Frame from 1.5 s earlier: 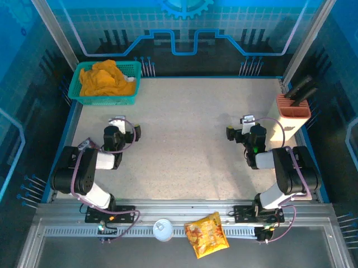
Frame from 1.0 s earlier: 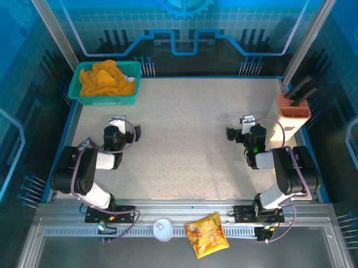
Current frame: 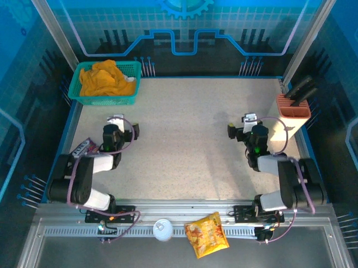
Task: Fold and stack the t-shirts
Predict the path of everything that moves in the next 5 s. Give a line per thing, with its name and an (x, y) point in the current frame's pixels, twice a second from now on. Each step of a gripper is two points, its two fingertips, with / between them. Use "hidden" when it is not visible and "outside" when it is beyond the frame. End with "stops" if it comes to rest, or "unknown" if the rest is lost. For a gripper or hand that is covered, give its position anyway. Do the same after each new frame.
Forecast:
orange t-shirt: (106, 80) (106, 80) (106, 80) (107, 80) (107, 79) (117, 83) (161, 103) (200, 124) (215, 152) (215, 150) (214, 149)
robot's left gripper: (115, 124)/(134, 124) (102, 98)/(123, 91) (101, 85)/(114, 80) (107, 83)/(117, 79) (110, 83)/(111, 83) (105, 62)/(105, 61) (152, 57)/(153, 57) (205, 97)/(205, 97) (214, 126)/(215, 126) (196, 123)/(211, 125) (179, 127)/(195, 126)
robot's right gripper: (232, 124)/(251, 121) (234, 112)/(253, 111) (231, 115)/(249, 115) (230, 120)/(247, 120) (229, 121)/(243, 120) (233, 115)/(248, 115) (239, 117)/(256, 116) (234, 130)/(250, 129) (233, 132)/(252, 132) (224, 160)/(236, 164) (221, 174)/(231, 179)

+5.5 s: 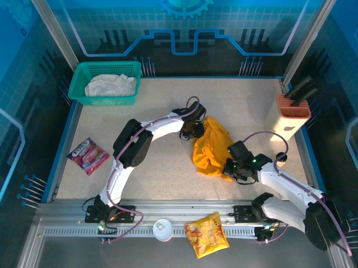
orange t-shirt: (214, 149) (205, 145) (204, 134) (196, 128) (189, 129) (189, 129) (188, 129) (187, 131) (186, 141) (190, 151) (192, 155)
robot's left gripper: (196, 135)/(199, 135) (169, 126)/(169, 126) (146, 119)/(147, 119) (141, 125)/(144, 125) (135, 129)/(151, 127) (136, 141)/(144, 140) (141, 142)/(141, 142) (142, 142)/(142, 142) (142, 142)/(142, 142) (143, 139)/(143, 139) (149, 132)/(149, 132)
robot's right gripper: (227, 171)/(228, 171) (241, 154)/(241, 154) (247, 128)/(248, 128) (232, 117)/(244, 116) (184, 121)/(193, 118) (160, 120)/(167, 115) (163, 121)/(163, 120) (168, 108)/(168, 108) (196, 151)/(197, 150) (205, 164)/(205, 163) (190, 172)/(190, 172)

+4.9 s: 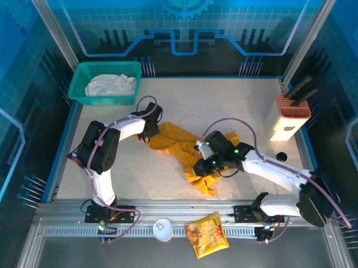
orange t-shirt: (192, 155) (191, 154) (189, 154) (189, 154) (190, 154) (186, 150) (184, 143) (189, 132) (190, 125) stops
robot's left gripper: (148, 133)/(148, 133) (146, 131)/(146, 131) (141, 120)/(149, 118) (164, 126)/(177, 125) (176, 128)/(179, 128) (165, 129)/(165, 129) (140, 113)/(140, 113) (135, 110)/(135, 110) (141, 108)/(155, 105) (144, 104)/(163, 101) (144, 134)/(155, 132)
robot's right gripper: (194, 172)/(195, 172) (179, 175)/(188, 172) (216, 146)/(229, 148) (232, 156)/(244, 161) (240, 160)/(243, 162) (239, 151)/(240, 151) (242, 121)/(243, 121) (243, 91)/(243, 91) (235, 104)/(243, 105) (235, 140)/(243, 143) (229, 147)/(235, 149)

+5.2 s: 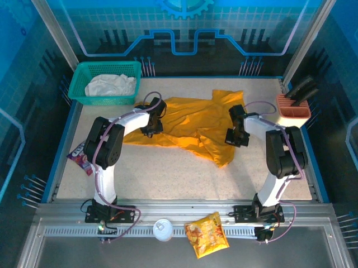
orange t-shirt: (189, 124) (188, 122) (187, 121) (187, 120) (187, 120) (187, 120) (186, 118) stops
robot's left gripper: (150, 132)/(154, 132) (152, 132)/(152, 132) (151, 133)/(152, 133) (149, 124)/(160, 123) (149, 122)/(160, 122) (151, 123)/(158, 123) (149, 127)/(157, 127) (172, 142)/(182, 144) (198, 153)/(208, 152) (204, 147)/(214, 146) (204, 145)/(212, 144)
robot's right gripper: (233, 145)/(233, 145) (244, 112)/(244, 112) (240, 115)/(248, 115) (222, 144)/(231, 144) (215, 156)/(223, 155) (220, 150)/(221, 150) (217, 134)/(217, 134) (215, 129)/(219, 127) (222, 132)/(230, 131) (230, 142)/(238, 141) (233, 144)/(242, 144)

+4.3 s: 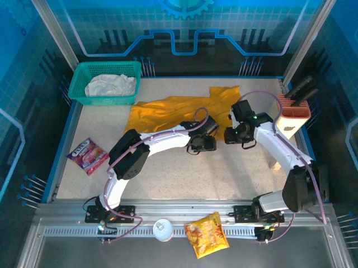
orange t-shirt: (186, 117) (186, 117) (186, 117) (186, 117) (186, 118) (186, 119) (186, 119) (186, 120) (186, 121) (188, 124) (190, 128)
robot's left gripper: (202, 148)/(212, 148) (204, 146)/(213, 145) (204, 144)/(210, 143) (208, 141)/(208, 141) (210, 139)/(210, 139) (206, 148)/(206, 148) (203, 150)/(203, 150) (203, 152)/(203, 152) (203, 155)/(203, 155) (210, 172)/(210, 172) (202, 168)/(217, 170)
robot's right gripper: (228, 139)/(236, 139) (232, 144)/(241, 144) (234, 145)/(244, 145) (231, 146)/(242, 146) (228, 155)/(237, 159) (224, 154)/(232, 160) (221, 152)/(228, 155) (220, 151)/(225, 153) (222, 154)/(223, 154) (231, 169)/(232, 169) (237, 177)/(237, 178)

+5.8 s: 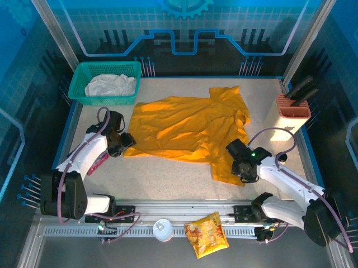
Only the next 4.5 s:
robot's left gripper: (123, 151)/(132, 145) (129, 152)/(135, 147) (135, 151)/(136, 150) (137, 145)/(137, 145) (133, 169)/(134, 168) (125, 171)/(137, 162) (125, 158)/(143, 148) (128, 153)/(146, 145) (130, 151)/(147, 143) (131, 151)/(148, 143)
robot's right gripper: (238, 171)/(245, 174) (236, 162)/(244, 165) (235, 164)/(242, 166) (235, 164)/(242, 167) (233, 163)/(240, 166) (230, 167)/(231, 167) (232, 166)/(232, 166) (246, 177)/(246, 178) (234, 160)/(234, 160) (238, 152)/(238, 153)

